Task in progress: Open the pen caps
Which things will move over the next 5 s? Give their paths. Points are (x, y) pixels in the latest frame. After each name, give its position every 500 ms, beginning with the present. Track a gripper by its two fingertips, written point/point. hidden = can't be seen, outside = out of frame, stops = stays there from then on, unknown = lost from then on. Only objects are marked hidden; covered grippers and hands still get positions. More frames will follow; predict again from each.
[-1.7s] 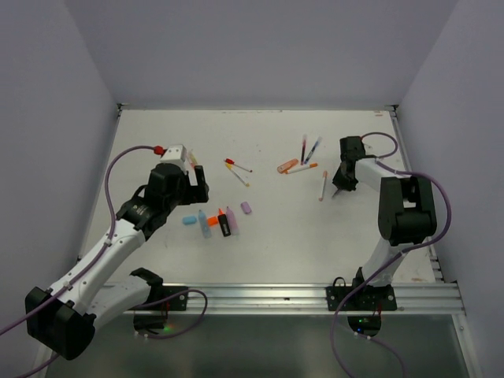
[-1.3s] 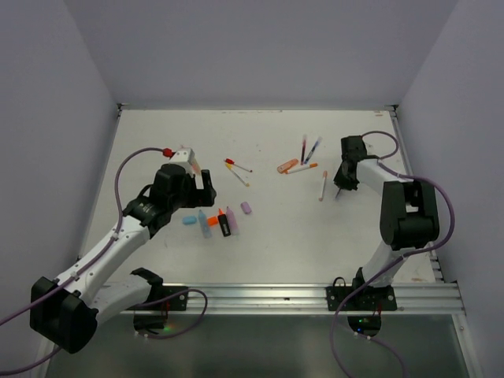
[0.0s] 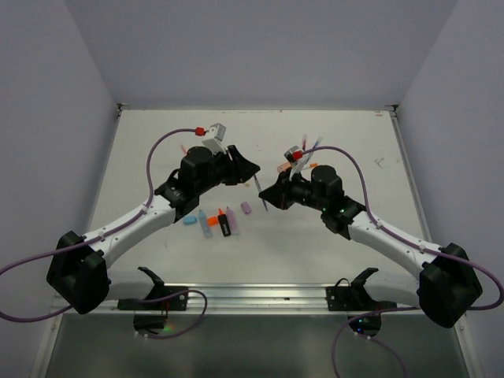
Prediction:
grey pen: (261, 191) (258, 193) (258, 196) (260, 198) (268, 207) (276, 215) (274, 218) (268, 219) (260, 221) (250, 224) (250, 224)
robot's left gripper: (250, 168)/(259, 167) (256, 166)/(257, 166) (257, 172)/(258, 172) (258, 170)/(258, 170) (249, 128)/(249, 128) (245, 140)/(245, 140) (249, 206)/(251, 206) (250, 217)/(256, 217) (244, 206)/(261, 205) (220, 194)/(245, 191) (203, 197)/(228, 193)
robot's right gripper: (260, 193)/(261, 192) (257, 195)/(259, 193) (252, 198)/(258, 193) (252, 197)/(253, 197) (259, 220)/(260, 219) (272, 223)/(273, 222) (271, 217)/(272, 217) (265, 219)/(266, 219) (260, 218)/(267, 218) (267, 202)/(289, 203) (317, 183)/(337, 191)

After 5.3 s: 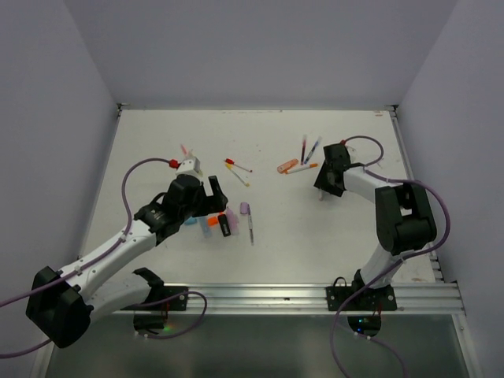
white pen with peach ends: (323, 186) (296, 188) (268, 194) (252, 202) (247, 202) (248, 202) (251, 202) (259, 212) (270, 230) (287, 224) (285, 224)
robot's left gripper: (200, 203)/(226, 199) (214, 200)/(238, 198) (242, 186)/(261, 187) (243, 184)/(256, 183) (247, 182)/(248, 182) (247, 184)/(249, 184) (248, 179)/(250, 179) (255, 170)/(256, 170) (229, 112)/(230, 111) (255, 178)/(257, 178) (261, 217)/(263, 217)
robot's right gripper: (320, 187)/(331, 191) (319, 193)/(320, 193) (264, 199)/(265, 199) (250, 204)/(251, 203) (247, 207)/(248, 206) (238, 210)/(247, 204) (241, 206)/(242, 205) (247, 201)/(248, 199) (262, 233)/(264, 232) (281, 222)/(284, 222) (281, 225)/(284, 225)

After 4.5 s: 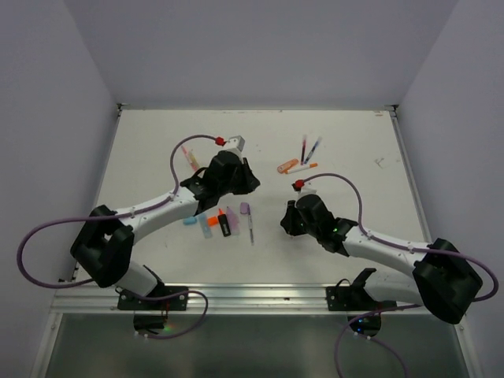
white pen with peach ends: (288, 224) (285, 224) (281, 224) (266, 224) (259, 224) stops
white pen with orange ends: (301, 169) (301, 169) (301, 169) (301, 169) (301, 169) (301, 169) (301, 169) (309, 174) (313, 181) (285, 193) (266, 203)
robot's left gripper: (256, 183)/(258, 182) (260, 218)/(262, 219) (252, 214)/(268, 215) (234, 189)/(260, 188) (188, 175)/(216, 172) (182, 187)/(210, 189) (180, 189)/(209, 191) (180, 189)/(208, 191) (181, 189)/(209, 191) (208, 192)/(233, 193) (238, 193)/(259, 190)
robot's right gripper: (282, 222)/(285, 222) (281, 225)/(284, 225) (274, 225)/(277, 225) (263, 221)/(274, 220) (284, 187)/(300, 192) (298, 165)/(310, 171) (297, 166)/(307, 171) (305, 174)/(311, 177) (310, 185)/(312, 186) (287, 200)/(290, 199) (262, 211)/(264, 210)

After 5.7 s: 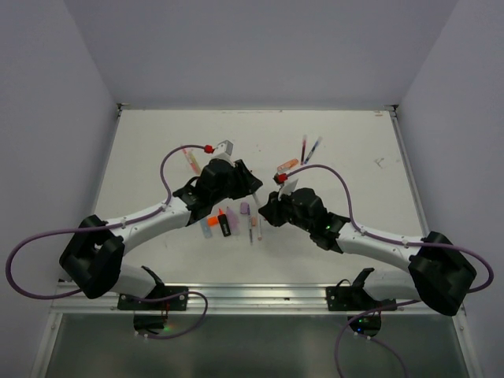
white pen with orange ends: (259, 206) (258, 206) (259, 206) (259, 205) (261, 201) (273, 229) (277, 228) (280, 225) (283, 223) (273, 229) (268, 232)
robot's left gripper: (252, 185)/(261, 183) (255, 185)/(257, 184) (257, 188)/(260, 187) (257, 185)/(259, 185) (256, 178)/(258, 177) (217, 125)/(219, 123) (268, 183)/(271, 183) (269, 221)/(271, 221) (259, 218)/(273, 219) (225, 181)/(251, 180) (180, 173)/(209, 171)
robot's right gripper: (259, 210)/(262, 208) (258, 210)/(260, 209) (250, 209)/(260, 204) (252, 204)/(254, 203) (254, 201)/(257, 200) (267, 230)/(270, 229) (287, 219)/(290, 218) (284, 223)/(287, 223) (278, 223)/(280, 223) (268, 220)/(280, 220) (275, 175)/(293, 178)

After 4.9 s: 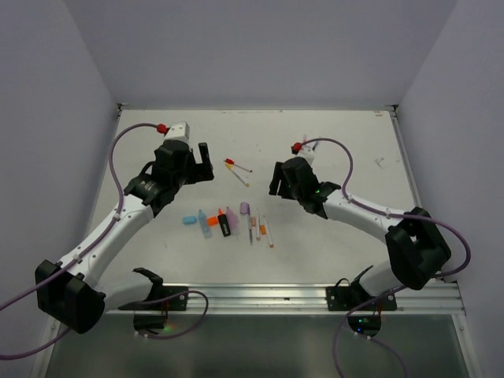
blue pen: (313, 150) (313, 150) (313, 150) (317, 157) (313, 179) (271, 190) (266, 196) (265, 198) (264, 198) (272, 210) (283, 222)
robot's left gripper: (183, 170)/(211, 167) (169, 186)/(198, 186) (167, 185)/(196, 184) (168, 185)/(197, 185) (185, 184)/(213, 185) (233, 181)/(254, 179) (256, 180)/(268, 177) (263, 179)/(265, 179) (262, 180)/(264, 180) (263, 177)/(265, 177) (236, 123)/(238, 122)
robot's right gripper: (272, 186)/(289, 188) (298, 159)/(310, 164) (311, 149)/(318, 152) (314, 153)/(315, 154) (313, 180)/(315, 180) (272, 195)/(273, 194) (264, 201)/(265, 200) (261, 202)/(267, 198) (255, 200)/(262, 196) (259, 199)/(260, 198) (275, 223)/(276, 223)

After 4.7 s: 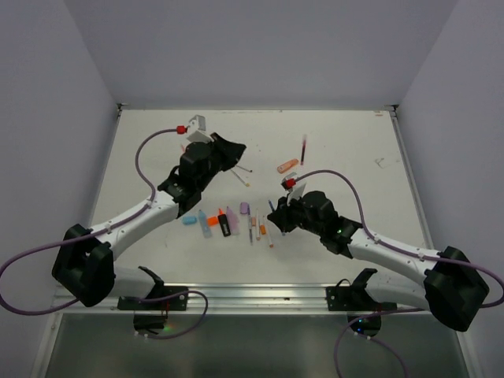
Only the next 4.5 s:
blue pen: (277, 218) (290, 222) (301, 220) (295, 225) (290, 225) stops
red pen: (303, 150) (303, 150) (303, 150) (303, 150) (303, 150) (303, 150) (303, 150) (306, 157) (308, 164) (289, 181)
robot's left gripper: (243, 147)/(245, 146) (252, 139)/(254, 138) (276, 216)/(278, 216) (272, 224)/(281, 224) (256, 197)/(279, 198) (196, 170)/(224, 168) (175, 185)/(204, 186) (173, 184)/(202, 185) (178, 186)/(206, 187) (218, 177)/(241, 176)
robot's right gripper: (268, 216)/(270, 215) (285, 221)/(286, 220) (296, 219)/(297, 219) (289, 223)/(291, 223) (282, 222)/(292, 221) (282, 179)/(303, 182) (298, 153)/(308, 156) (300, 153)/(305, 154) (310, 166)/(311, 166) (285, 183)/(287, 183)

